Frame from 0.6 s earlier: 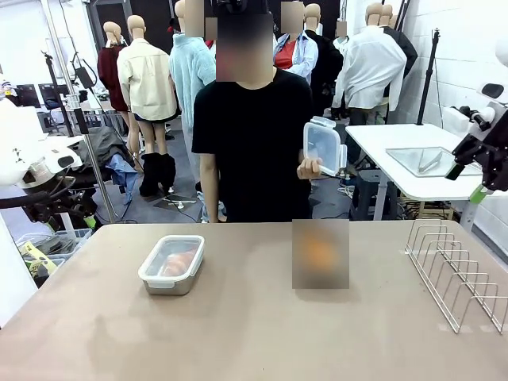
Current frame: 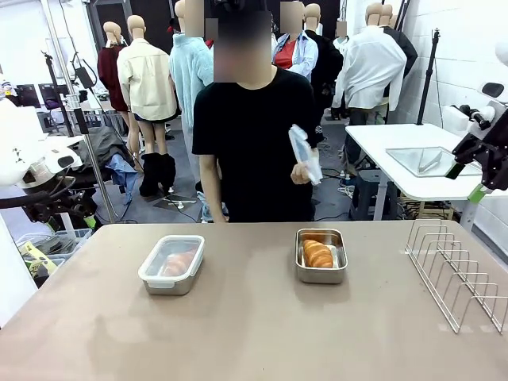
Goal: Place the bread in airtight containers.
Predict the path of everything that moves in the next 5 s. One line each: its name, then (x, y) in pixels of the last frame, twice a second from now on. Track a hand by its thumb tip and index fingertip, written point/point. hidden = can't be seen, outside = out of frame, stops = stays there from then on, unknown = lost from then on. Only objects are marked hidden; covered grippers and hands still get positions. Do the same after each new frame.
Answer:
translucent plastic lid: (306, 155) (310, 178) (315, 202) (318, 219) (319, 232) (320, 246) stops
hand on the left: (227, 227)/(222, 237) (254, 219)/(249, 229) (282, 211)/(275, 220) (296, 217)/(290, 227) (302, 231)/(297, 243) (308, 246)/(304, 259) (315, 253)/(311, 266) (321, 258)/(318, 271) (327, 263)/(325, 275) (316, 245)/(314, 254) (292, 230)/(290, 237)
hand on the right: (308, 163)/(305, 169) (319, 180)/(320, 188) (329, 197)/(336, 206) (333, 214)/(341, 223) (331, 231)/(340, 240) (330, 248)/(339, 256) (325, 246)/(334, 253) (319, 239)/(328, 245) (313, 232)/(321, 237) (314, 220)/(319, 226) (316, 214)/(319, 221)

